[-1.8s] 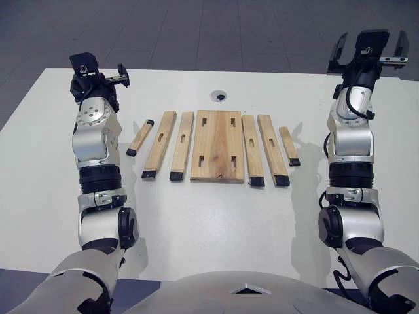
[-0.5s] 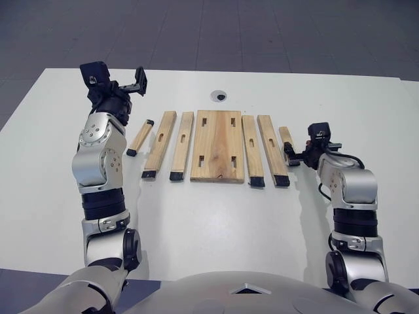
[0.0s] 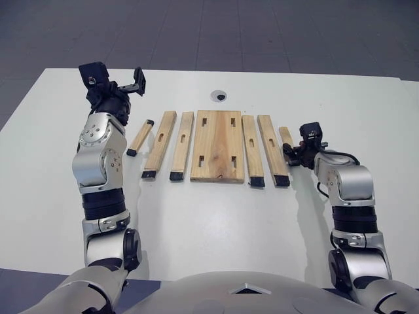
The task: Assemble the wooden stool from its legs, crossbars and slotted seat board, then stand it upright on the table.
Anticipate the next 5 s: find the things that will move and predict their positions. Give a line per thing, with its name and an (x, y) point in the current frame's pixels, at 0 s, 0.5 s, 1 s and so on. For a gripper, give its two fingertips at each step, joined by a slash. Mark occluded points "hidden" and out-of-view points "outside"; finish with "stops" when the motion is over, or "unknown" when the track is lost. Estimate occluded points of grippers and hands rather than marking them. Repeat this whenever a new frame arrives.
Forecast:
wooden crossbar with one black tip: (289, 146) (289, 146) (291, 145) (282, 69) (251, 40) (233, 60) (229, 70) (225, 81) (199, 93) (153, 107) (140, 113)
left gripper: (96, 73)/(139, 67) (98, 74)/(141, 69) (98, 74)/(140, 70) (98, 30)/(141, 28) (169, 44)/(197, 39) (215, 70)/(231, 63) (213, 65)/(225, 59) (211, 60)/(220, 55) (185, 69)/(193, 64) (136, 88)/(145, 84) (119, 96)/(130, 92)
right gripper: (285, 145)/(308, 142) (284, 145)/(302, 143) (287, 144)/(302, 142) (275, 70)/(293, 66) (245, 48)/(263, 39) (228, 71)/(244, 60) (223, 80)/(238, 69) (219, 88)/(233, 78) (237, 85)/(259, 73) (275, 71)/(311, 59) (289, 63)/(337, 52)

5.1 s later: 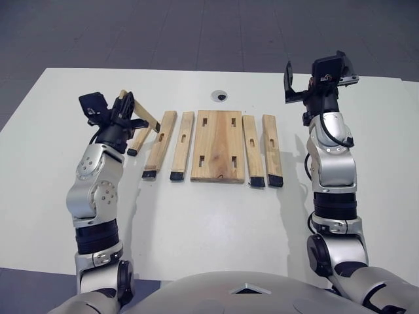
wooden crossbar with one black tip: (141, 113) (145, 120) (147, 120) (149, 122) (148, 123) (146, 125) (143, 124) (140, 124) (138, 124) stops
wooden crossbar with two black tips: (140, 138) (140, 138) (140, 138) (140, 138) (140, 138) (140, 138) (137, 139) hidden hidden (125, 139) (125, 139)
slotted wooden leg: (160, 145) (160, 145) (160, 145) (158, 145) (156, 145) (154, 146) (150, 146) stops
left gripper: (120, 96)/(131, 92) (126, 105)/(136, 101) (130, 106)/(141, 102) (133, 107)/(144, 103) (133, 110)/(143, 106) (132, 113)/(143, 109) (130, 110)/(139, 107) (124, 118)/(144, 114) (118, 128)/(150, 124) (86, 59)/(128, 55) (88, 62)/(136, 63)
right gripper: (289, 61)/(339, 51) (285, 64)/(335, 54) (283, 65)/(331, 55) (282, 67)/(330, 57) (282, 68)/(330, 58) (282, 69)/(330, 59) (282, 69)/(330, 59) (281, 66)/(328, 55) (279, 62)/(326, 50) stops

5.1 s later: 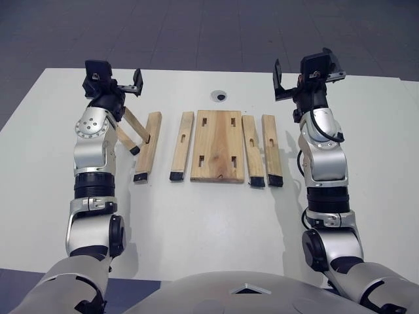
wooden crossbar with one black tip: (136, 124) (141, 124) (138, 125) (138, 124) (139, 123) (139, 123) (144, 122) (161, 99) (210, 23) (241, 42) (239, 42)
slotted wooden leg: (148, 147) (148, 147) (148, 146) (150, 146) (150, 145) (150, 145) (153, 144) (166, 121) (208, 48) (238, 61) (238, 61)
left gripper: (90, 67)/(139, 69) (96, 71)/(143, 71) (73, 37)/(124, 34) (101, 63)/(149, 63) (69, 50)/(121, 55) (124, 163)/(161, 166) (134, 161)/(158, 164) (148, 141)/(165, 145) (180, 74)/(200, 86) (204, 87)/(223, 99) (204, 87)/(223, 99)
right gripper: (277, 59)/(325, 48) (276, 57)/(324, 44) (274, 57)/(322, 44) (274, 56)/(321, 44) (278, 60)/(325, 48) (285, 78)/(333, 68) (283, 76)/(329, 70) (275, 61)/(312, 68) (249, 9)/(262, 36) (260, 1)/(267, 16) (256, 5)/(262, 17)

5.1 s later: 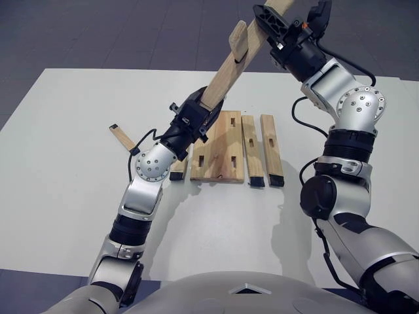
wooden crossbar with one black tip: (239, 42) (244, 21) (244, 96) (246, 117) (254, 119) (247, 119) (242, 115) (246, 98) (251, 95) (251, 105) (239, 116)
slotted wooden leg: (238, 61) (283, 21) (272, 107) (271, 130) (280, 129) (278, 123) (275, 115) (281, 100) (284, 102) (280, 114) (271, 113)
slotted wooden seat board: (218, 146) (218, 146) (218, 146) (218, 146) (218, 146) (218, 144) (218, 137) (219, 131) (219, 130) (220, 130) (223, 130)
left gripper: (204, 87)/(223, 99) (166, 99)/(191, 111) (146, 102)/(183, 120) (172, 125)/(202, 149) (189, 137)/(215, 164) (203, 145)/(221, 175) (210, 140)/(222, 170) (206, 113)/(228, 145) (150, 85)/(185, 97) (80, 67)/(123, 51) (83, 61)/(127, 44)
right gripper: (255, 6)/(261, 17) (318, 0)/(328, 0) (305, 60)/(312, 66) (302, 88)/(310, 92) (310, 88)/(319, 92) (303, 79)/(314, 83) (297, 70)/(309, 75) (308, 53)/(319, 60) (316, 59)/(327, 65) (311, 77)/(323, 82) (287, 77)/(302, 79)

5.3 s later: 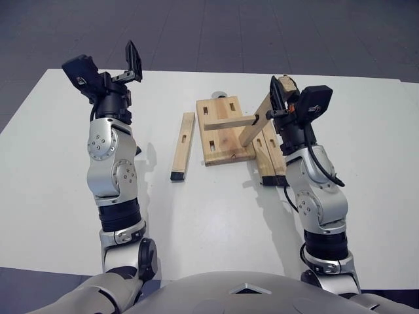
slotted wooden leg: (275, 150) (276, 150) (277, 150) (278, 150) (278, 150) (284, 146) (285, 145) (285, 144) (365, 12) (293, 6) (252, 12)
left gripper: (85, 58)/(130, 41) (90, 58)/(136, 46) (94, 59)/(142, 51) (91, 60)/(140, 54) (77, 61)/(127, 54) (74, 63)/(124, 56) (78, 66)/(128, 60) (80, 68)/(130, 62) (52, 59)/(97, 45) (129, 17)/(177, 13) (182, 0)/(219, 0)
right gripper: (273, 77)/(290, 78) outside outside outside (278, 158)/(313, 152) (279, 152)/(314, 144) (281, 158)/(305, 151) (284, 159)/(302, 153) (351, 54)/(381, 52) (285, 44)/(317, 27) (251, 53)/(281, 32)

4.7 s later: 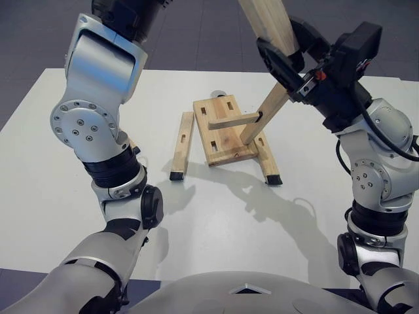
wooden crossbar with one black tip: (236, 121) (236, 121) (236, 121) (236, 121) (236, 121) (235, 121) (230, 121) (222, 120) (219, 120) stops
slotted wooden leg: (270, 109) (270, 109) (270, 109) (270, 109) (270, 109) (270, 109) (266, 110) (258, 112) (255, 113) stops
slotted wooden leg: (264, 3) (244, 18) (240, 26) (170, 46) (119, 66) (144, 88) (163, 100) (165, 112) (163, 112) (167, 111) (175, 110)
slotted wooden leg: (264, 150) (264, 150) (264, 150) (264, 150) (267, 149) (275, 146) (271, 146) stops
left gripper: (160, 0)/(209, 0) (196, 0)/(226, 0) (202, 0)/(221, 0) (135, 15)/(150, 8) (88, 32)/(100, 21) (117, 57)/(129, 48) (140, 70)/(151, 62) (141, 85)/(152, 78) (138, 85)/(148, 78) (144, 84)/(154, 77) (157, 83)/(169, 77)
right gripper: (258, 40)/(291, 18) (247, 62)/(275, 41) (245, 73)/(271, 52) (249, 122)/(275, 100) (256, 159)/(281, 139) (267, 147)/(290, 135) (253, 147)/(273, 133) (246, 150)/(268, 134) (243, 152)/(263, 136) stops

